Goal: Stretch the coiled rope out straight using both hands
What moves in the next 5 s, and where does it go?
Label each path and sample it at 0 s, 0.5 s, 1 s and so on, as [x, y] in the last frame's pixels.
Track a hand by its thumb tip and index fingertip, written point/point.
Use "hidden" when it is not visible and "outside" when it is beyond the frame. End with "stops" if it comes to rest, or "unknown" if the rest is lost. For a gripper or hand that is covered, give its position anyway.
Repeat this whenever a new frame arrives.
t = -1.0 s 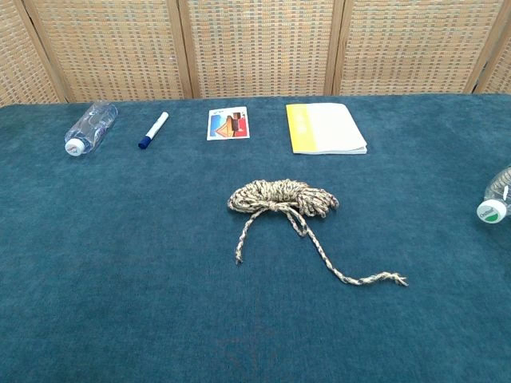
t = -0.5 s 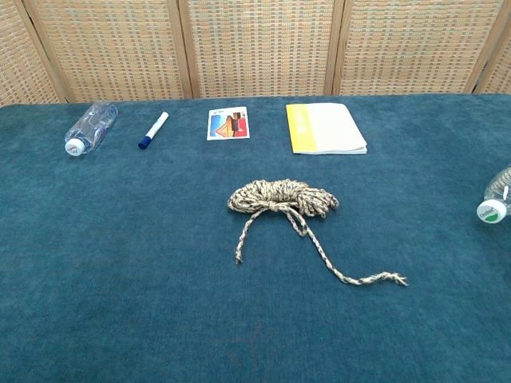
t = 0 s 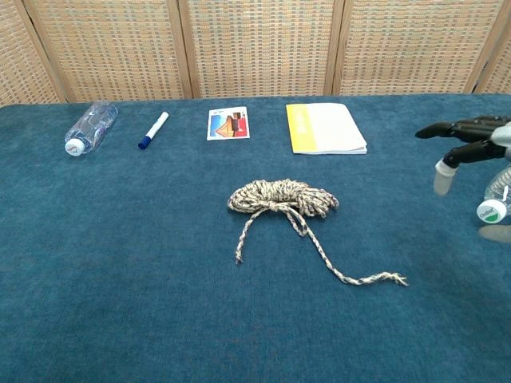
left robot hand: outside outside outside outside outside outside [128, 220]/[162, 186] [193, 231]/[210, 215] [218, 243]/[233, 232] [231, 256]/[244, 246] [235, 259]/[248, 252]
right robot hand: [481, 231]/[441, 193] [389, 262]/[369, 247] [376, 285]/[359, 271] [373, 286]/[366, 279] [372, 284]/[368, 278] [374, 278]/[370, 273] [378, 273]/[374, 266] [378, 271]/[374, 265] [379, 268]/[376, 263] stops

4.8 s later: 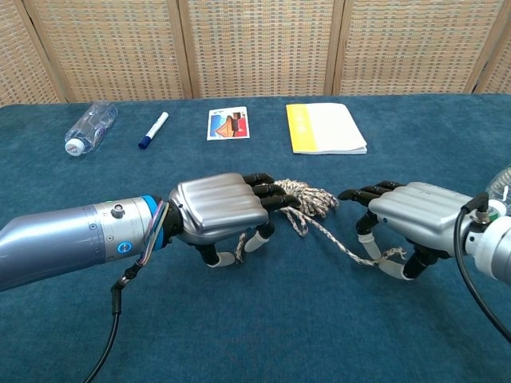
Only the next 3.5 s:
coiled speckled rope: [286, 204] [286, 204] [286, 204] [286, 202] [282, 201] [270, 201] [269, 200] [268, 207]
left robot hand: [233, 259]/[247, 250] [239, 260]/[249, 255] [240, 259]/[244, 256] [222, 234]/[224, 231] [185, 201]/[186, 197] [95, 159]/[97, 154] [47, 163]/[67, 125] [28, 172]/[75, 85]
right robot hand: [381, 264]/[378, 259] [381, 266]/[377, 261] [379, 266]/[375, 261] [386, 256]/[382, 250] [404, 236]/[400, 230] [469, 193]/[466, 187] [509, 179]/[491, 140] [509, 180]/[465, 92]

